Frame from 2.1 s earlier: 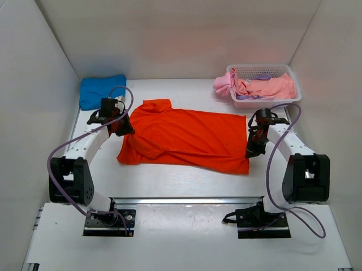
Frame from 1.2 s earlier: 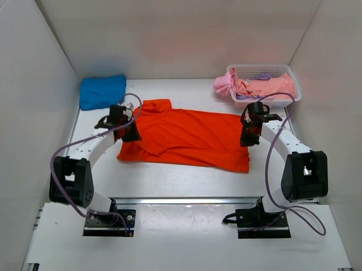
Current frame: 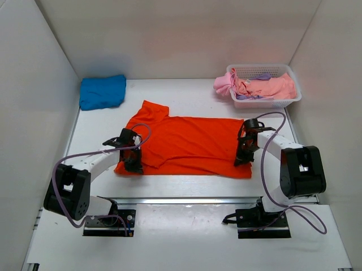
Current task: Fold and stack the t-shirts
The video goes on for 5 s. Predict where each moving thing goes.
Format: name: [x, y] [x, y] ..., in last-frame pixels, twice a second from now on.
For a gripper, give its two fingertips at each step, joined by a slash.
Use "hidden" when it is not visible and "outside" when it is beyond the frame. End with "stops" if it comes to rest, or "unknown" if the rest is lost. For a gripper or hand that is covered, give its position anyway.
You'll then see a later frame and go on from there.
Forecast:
orange t-shirt: [184, 145] [186, 146] [186, 146] [186, 146] [186, 146] [186, 147] [186, 146] [186, 152] [186, 157] stops
robot's left gripper: [142, 172]/[142, 172] [142, 148]/[144, 148] [141, 110]/[147, 109] [146, 102]/[153, 101] [152, 107]/[152, 107] [150, 113]/[150, 113] [149, 106]/[149, 106] [144, 122]/[144, 122] [137, 142]/[137, 142] [135, 152]/[135, 152] [131, 160]/[136, 159]
robot's right gripper: [236, 164]/[237, 165] [237, 157]/[242, 158] [235, 139]/[242, 140] [238, 132]/[245, 134] [239, 124]/[252, 129] [242, 123]/[251, 127] [247, 123]/[249, 123] [245, 126]/[247, 127] [254, 142]/[256, 142] [252, 149]/[254, 149] [250, 157]/[259, 160]

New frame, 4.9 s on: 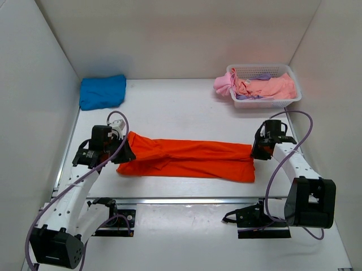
orange t-shirt: [186, 159] [186, 159] [189, 155] [191, 133] [182, 135] [182, 138] [182, 138] [182, 138] [182, 138] [182, 139] [180, 145]
robot's left gripper: [133, 157]/[135, 156] [141, 159]/[142, 159] [149, 157]/[149, 157] [156, 119]/[156, 119] [167, 107]/[167, 107] [166, 102]/[166, 102] [166, 93]/[170, 93] [164, 162]/[170, 162] [168, 182]/[175, 181] [173, 187]/[173, 187] [166, 189]/[166, 189]
robot's right gripper: [252, 156]/[256, 157] [251, 144]/[252, 145] [245, 147]/[246, 147] [242, 147]/[244, 147] [199, 169]/[200, 169] [202, 177]/[203, 178] [205, 168]/[208, 169] [213, 163]/[222, 165] [206, 184]/[215, 186] [206, 187]/[207, 188] [198, 198]/[200, 198]

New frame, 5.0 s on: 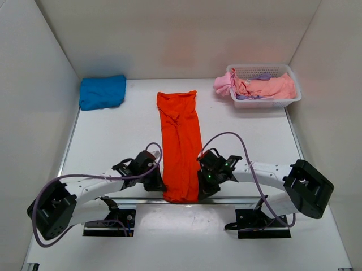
orange t-shirt: [180, 146] [179, 130] [180, 128] [180, 128] [178, 137] [175, 145] [176, 137] [178, 121] [178, 121] [178, 121] [156, 109]
robot's left gripper: [166, 189]/[166, 189] [162, 143]/[162, 143] [157, 132]/[162, 129] [159, 161]/[166, 158] [168, 156]/[168, 156] [157, 181]/[157, 181] [155, 151]/[155, 151] [155, 104]/[160, 99] [152, 122]/[161, 118] [162, 122]/[163, 122] [145, 101]/[145, 101]
robot's right gripper: [198, 198]/[200, 198] [195, 141]/[197, 142] [201, 128]/[209, 130] [206, 160]/[214, 163] [198, 159]/[199, 159] [194, 186]/[196, 186] [190, 146]/[192, 147] [202, 102]/[208, 104] [204, 106]/[212, 107] [224, 109]/[232, 112] [226, 108]/[234, 111]

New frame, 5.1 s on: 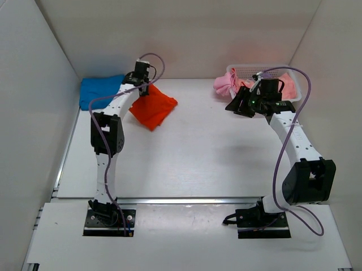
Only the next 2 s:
orange t-shirt: [153, 107] [115, 85] [102, 91] stops
robot's left gripper: [140, 94]/[140, 94] [104, 73]/[104, 73] [77, 89]/[85, 86] [108, 80]/[122, 75] [139, 112]/[155, 111]
robot's right gripper: [226, 108]/[234, 111] [223, 102]/[231, 105] [213, 107]/[221, 110] [211, 112]/[220, 114] [231, 95]/[241, 99]

